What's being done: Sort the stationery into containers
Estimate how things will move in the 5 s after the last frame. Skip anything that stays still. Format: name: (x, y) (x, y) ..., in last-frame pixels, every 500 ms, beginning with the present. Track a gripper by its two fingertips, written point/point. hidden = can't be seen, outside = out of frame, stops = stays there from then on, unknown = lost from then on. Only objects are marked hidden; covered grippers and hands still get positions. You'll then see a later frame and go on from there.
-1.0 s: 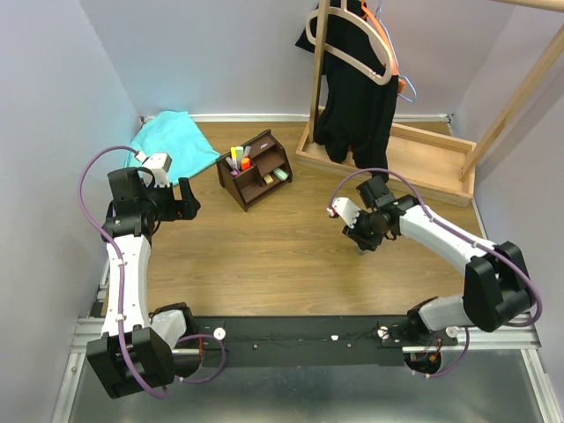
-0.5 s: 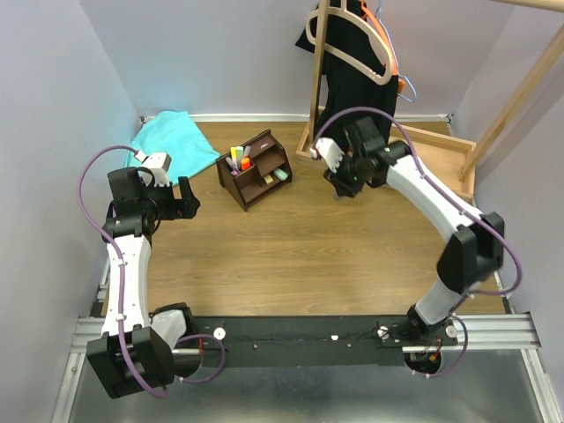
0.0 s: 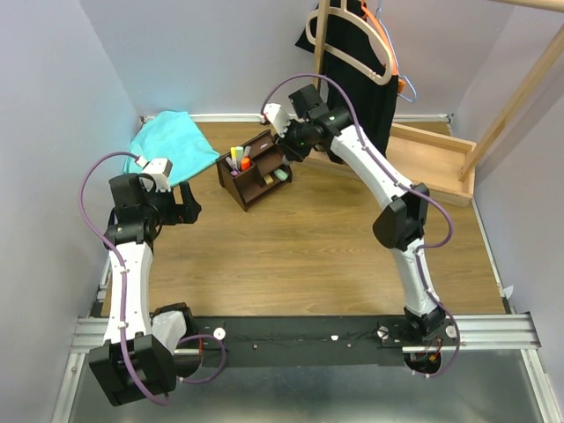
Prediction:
small blue bottle with white cap: (287, 157) (281, 158) (275, 157) hidden hidden hidden (271, 152) (271, 152) (271, 152) (268, 158) (263, 167)
brown wooden desk organizer: (255, 169) (255, 169) (255, 169) (255, 169) (255, 169) (255, 169) (255, 169) (255, 169) (255, 169) (251, 173) (245, 179)
robot's left gripper: (171, 205)/(199, 206) (172, 207)/(200, 207) (173, 209)/(200, 210) (173, 210)/(201, 210) (173, 210)/(201, 210) (174, 210)/(201, 209) (190, 206)/(190, 206) (195, 189)/(195, 189) (211, 173)/(211, 173) (215, 173)/(215, 173) (210, 172)/(210, 172)
robot's right gripper: (288, 158)/(292, 151) (279, 164)/(282, 157) (273, 160)/(276, 153) (267, 160)/(274, 147) (263, 158)/(272, 140) (258, 142)/(271, 124) (292, 124)/(292, 124) (292, 143)/(292, 143) (288, 147)/(288, 147) (280, 163)/(280, 163) (276, 175)/(276, 175)

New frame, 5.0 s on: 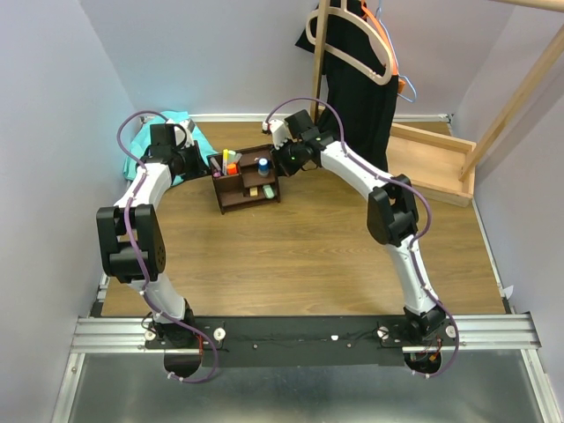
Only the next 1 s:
robot's left gripper: (210, 172)/(210, 172) (204, 171)/(204, 171) (159, 175)/(189, 171)
robot's right gripper: (276, 175)/(276, 175) (271, 183)/(271, 183) (302, 177)/(324, 163)

